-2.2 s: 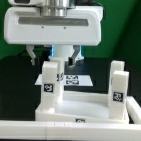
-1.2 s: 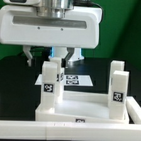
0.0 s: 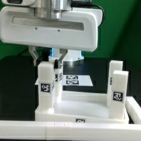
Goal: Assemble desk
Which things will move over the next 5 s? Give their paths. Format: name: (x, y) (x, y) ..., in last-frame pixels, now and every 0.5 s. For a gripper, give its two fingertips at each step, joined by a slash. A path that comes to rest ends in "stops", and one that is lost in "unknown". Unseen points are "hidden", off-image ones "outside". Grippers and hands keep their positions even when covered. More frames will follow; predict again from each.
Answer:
white desk leg: (46, 87) (47, 87) (49, 88) (50, 88) (50, 88) (50, 88) (50, 88) (51, 88) (52, 88) (52, 88) (53, 89)
white desk top with attached legs: (82, 108) (83, 108) (85, 108) stops
gripper: (41, 66)/(54, 67) (42, 66)/(53, 68) (47, 66)/(54, 69) (49, 66)/(57, 70) (44, 65)/(66, 71) (39, 66)/(68, 69) (35, 68)/(66, 68) (35, 68)/(64, 67) (43, 68)/(57, 68) (44, 68)/(57, 68) (47, 68)/(58, 70)

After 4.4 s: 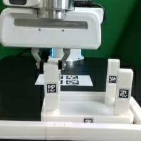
white desk leg: (52, 88) (53, 89) (55, 89) (56, 90) (56, 90) (56, 90) (57, 90) (57, 90) (57, 90) (57, 91) (59, 91)
gripper: (43, 68)/(57, 68) (46, 68)/(58, 70) (54, 68)/(60, 71) (51, 67)/(65, 73) (47, 69)/(74, 73) (43, 70)/(74, 72) (42, 71)/(72, 71) (50, 71)/(63, 71) (50, 71)/(63, 71) (53, 71)/(65, 73) (57, 71)/(64, 74)

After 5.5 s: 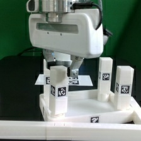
gripper: (54, 70)/(68, 75) (48, 70)/(75, 74) (45, 72)/(75, 73) (43, 73)/(72, 72) (50, 72)/(63, 72) (50, 72)/(64, 73) (50, 72)/(63, 73) (52, 72)/(60, 74) (54, 72)/(59, 75) (47, 71)/(68, 77) (46, 73)/(74, 75)

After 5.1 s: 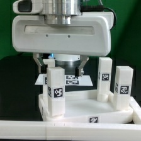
white desk leg: (56, 92) (56, 92) (57, 92) (58, 92) (59, 93) (59, 93) (60, 93) stops
gripper: (46, 73)/(75, 75) (44, 74)/(75, 74) (42, 75)/(71, 73) (50, 74)/(64, 74) (53, 74)/(66, 75) (54, 74)/(65, 76) (57, 74)/(64, 77) (54, 73)/(69, 78) (48, 75)/(76, 79) (48, 77)/(78, 78) (46, 78)/(74, 77)

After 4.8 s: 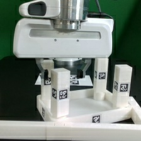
white desk leg: (60, 93) (61, 93) (61, 93) (59, 94) (59, 93) (59, 93) (59, 93) (59, 93) (58, 93) (57, 93) (56, 93)
white desk top with attached legs: (83, 107) (83, 107) (83, 107) (83, 107) (83, 107) (83, 107) (83, 107) (84, 107) (86, 108) (88, 109) (90, 110)
gripper: (47, 78)/(77, 77) (54, 78)/(66, 77) (54, 78)/(67, 78) (55, 77)/(66, 79) (56, 77)/(64, 80) (52, 76)/(68, 81) (45, 77)/(74, 80) (43, 78)/(73, 78) (43, 79)/(71, 77) (51, 78)/(64, 78) (50, 77)/(63, 79)

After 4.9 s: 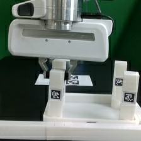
white desk leg: (56, 93) (56, 93) (56, 93) (56, 93) (56, 93) (56, 93) (56, 93) (57, 93) (55, 93) (53, 92) (53, 92)
gripper: (50, 78)/(64, 79) (51, 78)/(62, 80) (52, 77)/(58, 80) (49, 75)/(63, 82) (46, 76)/(72, 81) (44, 78)/(74, 79) (42, 79)/(71, 78) (50, 79)/(63, 78) (49, 78)/(62, 79) (46, 77)/(59, 79) (40, 76)/(65, 80)

